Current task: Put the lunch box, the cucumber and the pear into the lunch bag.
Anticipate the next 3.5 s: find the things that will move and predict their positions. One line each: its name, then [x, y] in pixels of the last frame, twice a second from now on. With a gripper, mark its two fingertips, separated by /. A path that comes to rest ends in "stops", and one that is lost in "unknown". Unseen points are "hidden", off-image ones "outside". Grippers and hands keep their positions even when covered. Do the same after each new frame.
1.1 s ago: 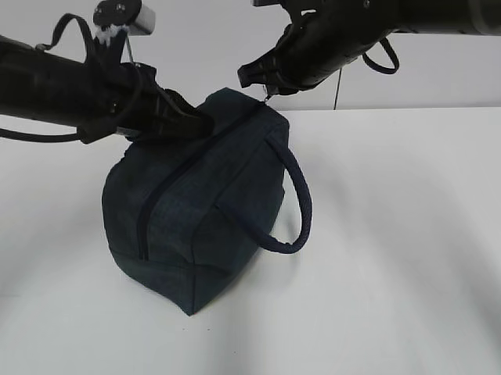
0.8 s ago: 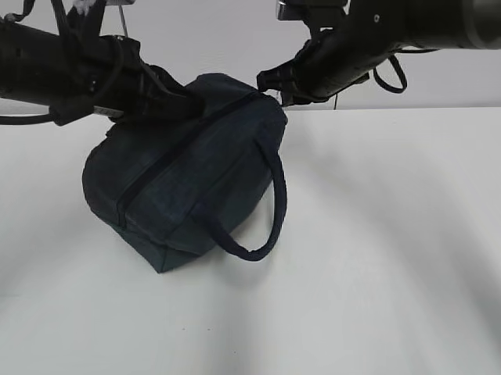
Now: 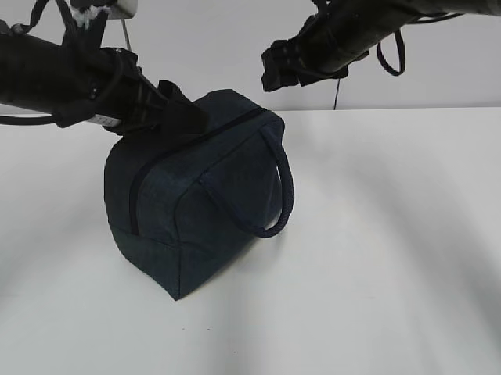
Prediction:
robot's left gripper: [185, 116]/[207, 121] [90, 146]/[111, 155] [1, 107]/[27, 113] outside outside stops
robot's right gripper: [268, 88]/[298, 83] [301, 97]/[334, 90] [367, 142]/[408, 133] [499, 268]/outside outside outside stops

